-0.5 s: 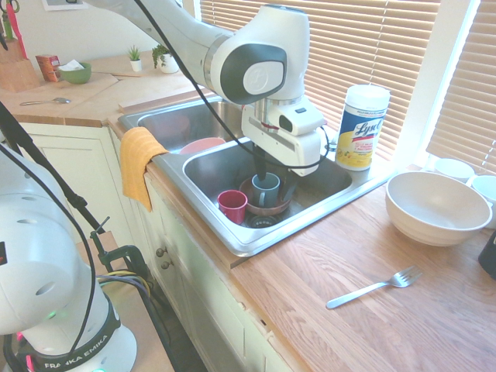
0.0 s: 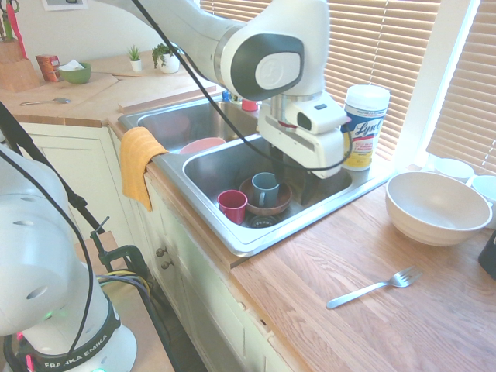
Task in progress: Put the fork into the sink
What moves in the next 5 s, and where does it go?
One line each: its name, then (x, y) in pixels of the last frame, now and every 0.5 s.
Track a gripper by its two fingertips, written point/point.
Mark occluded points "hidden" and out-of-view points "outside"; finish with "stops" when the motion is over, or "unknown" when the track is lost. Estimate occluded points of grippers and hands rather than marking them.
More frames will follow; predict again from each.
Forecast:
silver fork: (377, 288) (377, 288) (377, 288) (377, 288) (377, 288) (379, 286) (386, 280) (389, 236) (341, 195) (290, 184) (283, 214)
gripper: (307, 201)/(283, 181) (360, 264)/(331, 231) (386, 291)/(355, 257) (386, 301)/(357, 265) (381, 301)/(358, 275) (375, 296)/(367, 287) (374, 286)/(374, 286) (388, 245)/(388, 245) (323, 169)/(323, 169) (293, 185)/(293, 185) (286, 212)/(286, 212)

